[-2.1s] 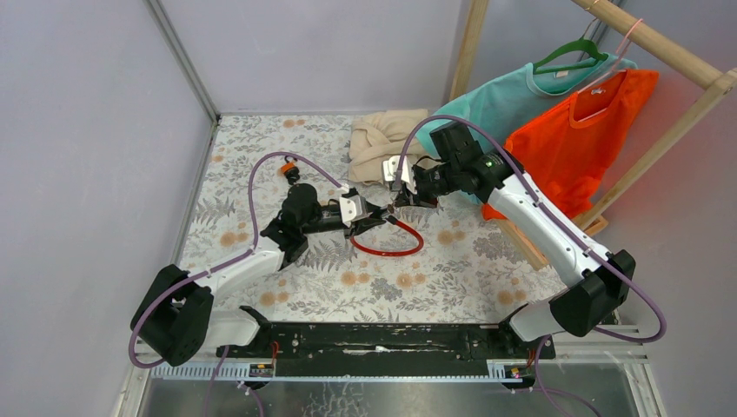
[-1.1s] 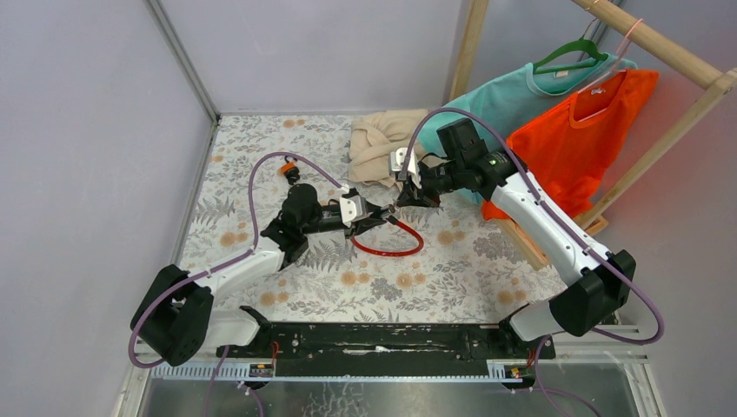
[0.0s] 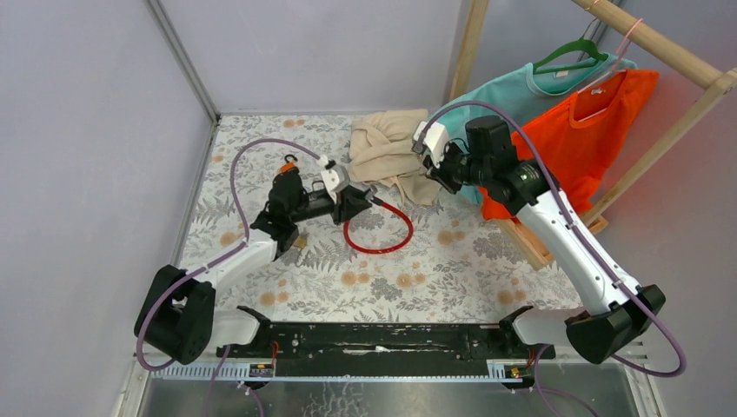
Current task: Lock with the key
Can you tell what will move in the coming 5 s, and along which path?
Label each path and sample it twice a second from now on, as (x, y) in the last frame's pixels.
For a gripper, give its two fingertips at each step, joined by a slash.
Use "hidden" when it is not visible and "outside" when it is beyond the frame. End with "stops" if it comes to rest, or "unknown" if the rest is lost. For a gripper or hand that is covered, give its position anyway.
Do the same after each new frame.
red cable lock: (378, 223) (366, 203) (385, 219) (389, 222) (394, 225) stops
silver keys: hidden hidden (414, 260) (410, 267) (407, 274) stops
robot's left gripper: (369, 194)/(373, 201) (345, 166)/(350, 168) (368, 191)/(372, 189) (368, 194)/(378, 190) (336, 169)/(359, 173) (291, 163)/(318, 169) (274, 176)/(301, 177) (275, 168)/(300, 166) (275, 169)/(293, 167) (271, 175)/(291, 174) (276, 169)/(290, 168)
robot's right gripper: (428, 173)/(428, 173) (425, 248)/(425, 248) (418, 256)/(418, 256) (417, 255)/(417, 255) (410, 273)/(410, 273) (405, 280)/(408, 269) (405, 271)/(411, 248) stops

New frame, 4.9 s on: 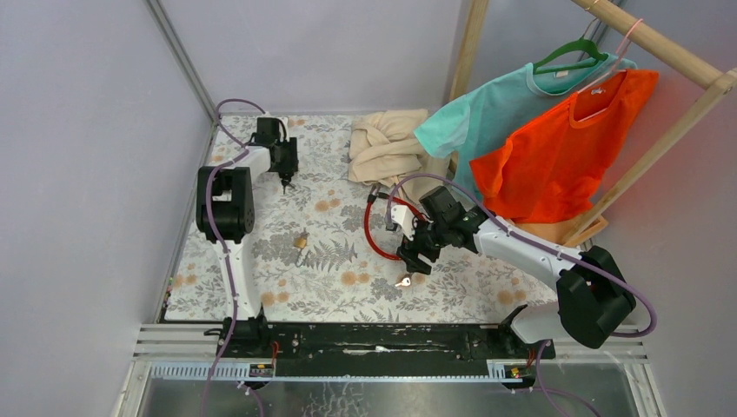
orange padlock: hidden (295, 177) (338, 171) (353, 187) (367, 204) (368, 205) (369, 207) (373, 215) (376, 213) (379, 210) (381, 209)
black-headed keys: (286, 184) (283, 198) (314, 197) (348, 204) (380, 211) (381, 212) (382, 213) (387, 215) (390, 213) (393, 210) (396, 209)
robot's left gripper: (275, 169)/(291, 168) (287, 180)/(299, 180) (334, 165)/(342, 177) (365, 191)/(367, 208) (372, 200)/(373, 217) (374, 202)/(375, 219) (373, 194)/(375, 223) (372, 191)/(375, 226) (380, 203)/(380, 226) (383, 207)/(383, 221) (384, 212)/(384, 221)
robot's right gripper: (408, 270)/(414, 246) (403, 261)/(410, 235) (376, 223)/(383, 196) (389, 211)/(396, 183) (384, 221)/(385, 207) (383, 216)/(383, 214) (384, 215)/(384, 215) (389, 212)/(389, 212) (397, 211)/(397, 211) stops

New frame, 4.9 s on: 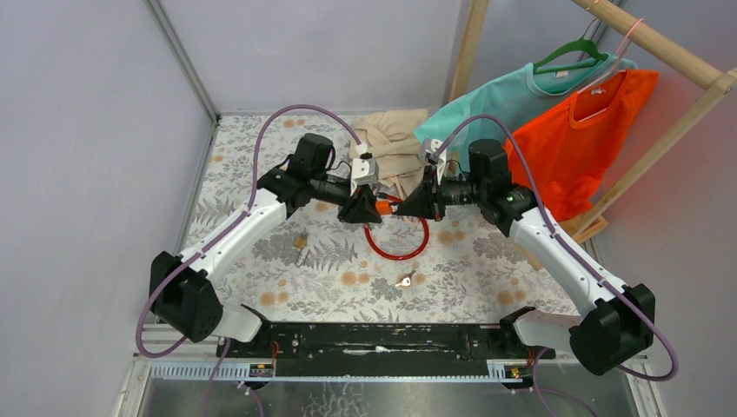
robot's left gripper: (384, 212)/(384, 220) (386, 217)/(386, 225) (387, 219)/(387, 226) (389, 219)/(389, 226) (398, 218)/(399, 224) (399, 219)/(400, 225) (399, 222)/(401, 228) (395, 227)/(396, 233) (390, 226)/(391, 233) (387, 219)/(387, 226) (390, 220)/(390, 228)
robot's right gripper: (398, 209)/(398, 209) (398, 211)/(398, 211) (399, 212)/(399, 212) (400, 213)/(400, 213) (404, 212)/(404, 211) (405, 212)/(405, 212) (404, 215)/(404, 215) (399, 220)/(399, 220) (396, 220)/(396, 220) (393, 229)/(395, 216) (392, 235)/(396, 214)

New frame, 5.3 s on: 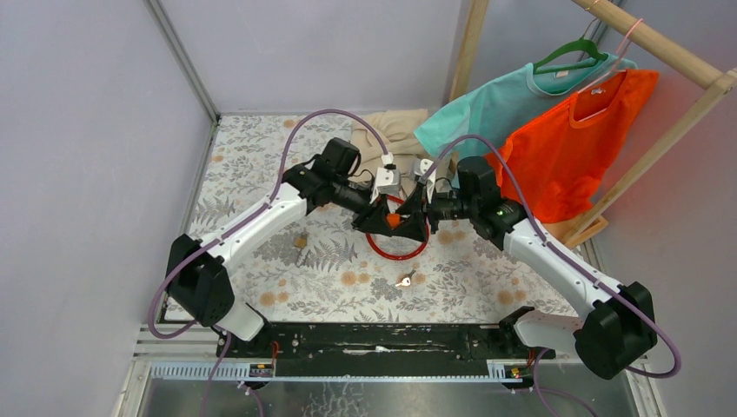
orange padlock: (394, 220) (395, 218) (396, 218) (405, 215) stops
black-headed keys: hidden hidden hidden (386, 219) (384, 222) (383, 227) (371, 228) (354, 227) (335, 221) (330, 220) (329, 221)
robot's left gripper: (395, 225)/(394, 233) (396, 224)/(396, 232) (397, 224)/(397, 232) (386, 212)/(386, 236) (390, 215)/(390, 225) (391, 223)/(391, 223) (388, 220)/(388, 220) (366, 219)/(366, 219) (338, 215)/(338, 215) (333, 211)/(333, 211) (332, 210)/(340, 216)
robot's right gripper: (392, 232)/(395, 213) (393, 226)/(394, 219) (395, 225)/(396, 218) (403, 222)/(404, 215) (402, 225)/(403, 218) (404, 224)/(404, 217) (404, 222)/(404, 215) (409, 219)/(411, 213) stops

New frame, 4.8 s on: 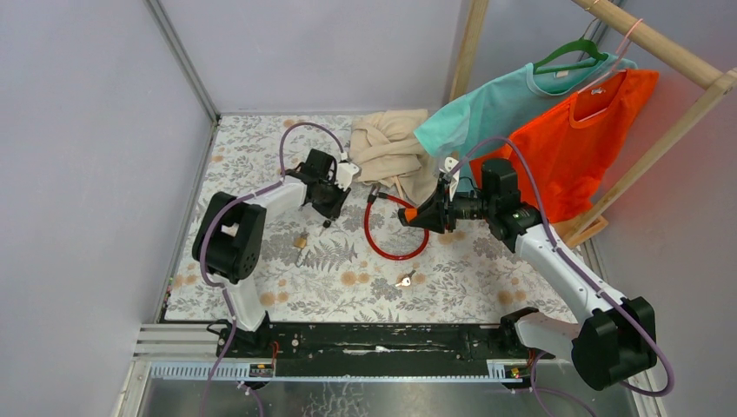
orange padlock: (411, 215) (403, 219) (360, 260) (333, 266) (332, 264) (336, 265) stops
small brass padlock with keys: (301, 245) (301, 245) (301, 245) (301, 245) (301, 245) (301, 245) (301, 245) (301, 245) (300, 245) (297, 245) (279, 236)
robot's left gripper: (333, 211)/(338, 215) (311, 186)/(332, 198) (261, 168)/(291, 176) (247, 165)/(279, 171) (253, 175)/(284, 184) (263, 199)/(291, 211) (274, 213)/(299, 227) (288, 231)/(309, 244) (298, 233)/(310, 241) (298, 235)/(305, 240) (276, 223)/(284, 225)
robot's right gripper: (410, 221)/(411, 215) (400, 226)/(401, 220) (362, 265)/(363, 259) (336, 271)/(338, 266) (333, 270)/(334, 265) (339, 270)/(344, 260) (348, 254)/(356, 235) (373, 244)/(380, 217) (376, 248)/(383, 220) (371, 248)/(379, 222) (351, 274)/(355, 247)

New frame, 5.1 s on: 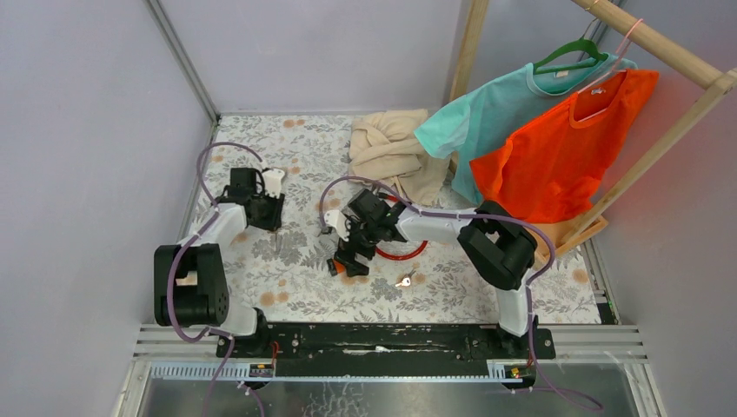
orange padlock: (340, 265) (336, 252) (330, 229) (324, 205) hidden hidden hidden (339, 228) stops
black-headed keys: (329, 221) hidden hidden (329, 221) (331, 239) (334, 264) stops
small brass padlock with keys: (275, 234) (274, 229) (276, 229) (277, 228) (276, 227) (276, 227) (280, 223) (305, 219) (339, 216) hidden hidden
robot's left gripper: (272, 221)/(281, 223) (270, 216)/(278, 217) (271, 215)/(280, 217) (272, 214)/(280, 216) (269, 214)/(278, 215) (270, 214)/(279, 215) (272, 211)/(281, 212) (294, 201)/(301, 206) (339, 206)/(342, 215) (351, 210)/(353, 221) (352, 208)/(354, 218)
robot's right gripper: (349, 274)/(353, 248) (335, 273)/(334, 255) (327, 237)/(328, 222) (327, 207)/(331, 194) (335, 233)/(338, 219) (332, 238)/(334, 224) (331, 233)/(334, 219) (335, 219)/(344, 199) (352, 207)/(362, 196) (350, 202)/(357, 199) (347, 211)/(353, 209)

